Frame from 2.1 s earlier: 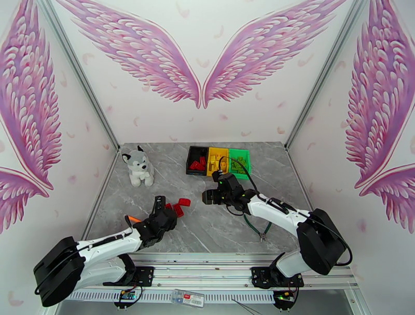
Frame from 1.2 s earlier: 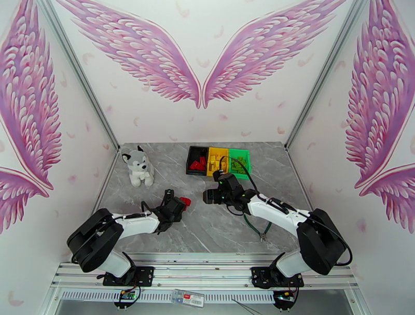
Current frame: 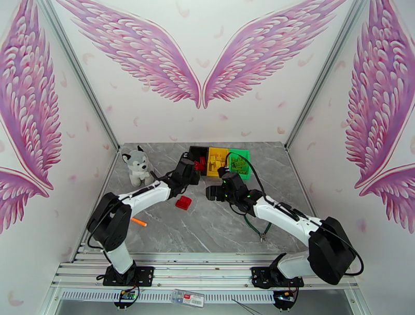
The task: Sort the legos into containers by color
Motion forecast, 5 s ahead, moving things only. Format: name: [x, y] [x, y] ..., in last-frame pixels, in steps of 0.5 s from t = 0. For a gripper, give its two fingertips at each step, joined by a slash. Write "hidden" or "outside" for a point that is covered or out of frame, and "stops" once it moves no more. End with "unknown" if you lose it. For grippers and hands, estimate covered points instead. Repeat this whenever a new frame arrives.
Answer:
left gripper: [193, 174]/[196, 180] [195, 159]/[200, 164] [192, 173]/[199, 179] [179, 202]/[186, 209] [179, 210]/[185, 218] [183, 207]/[186, 213] [182, 203]/[186, 208] [190, 179]/[194, 184] [195, 161]/[200, 166] [195, 166]/[201, 171] [193, 182]/[201, 187]

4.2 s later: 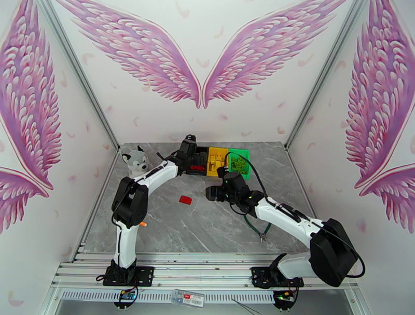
red curved lego brick: [185, 200] hidden hidden hidden hidden hidden hidden hidden hidden hidden [193, 161]
left gripper: [196, 157]/[202, 162] [194, 173]/[201, 178] [192, 188]/[201, 194] [190, 199]/[200, 204] [189, 191]/[196, 194] [193, 194]/[197, 196] [191, 193]/[196, 196] [191, 161]/[196, 165] [193, 157]/[198, 161] [191, 156]/[200, 160] [141, 131]/[174, 131]
right gripper: [208, 191]/[209, 197] [208, 191]/[209, 197] [208, 191]/[209, 197] [208, 190]/[209, 197] [209, 189]/[209, 196] [209, 189]/[210, 196] [209, 189]/[210, 196] [210, 189]/[211, 195] [211, 189]/[211, 195] [211, 188]/[212, 194] [228, 176]/[252, 182]

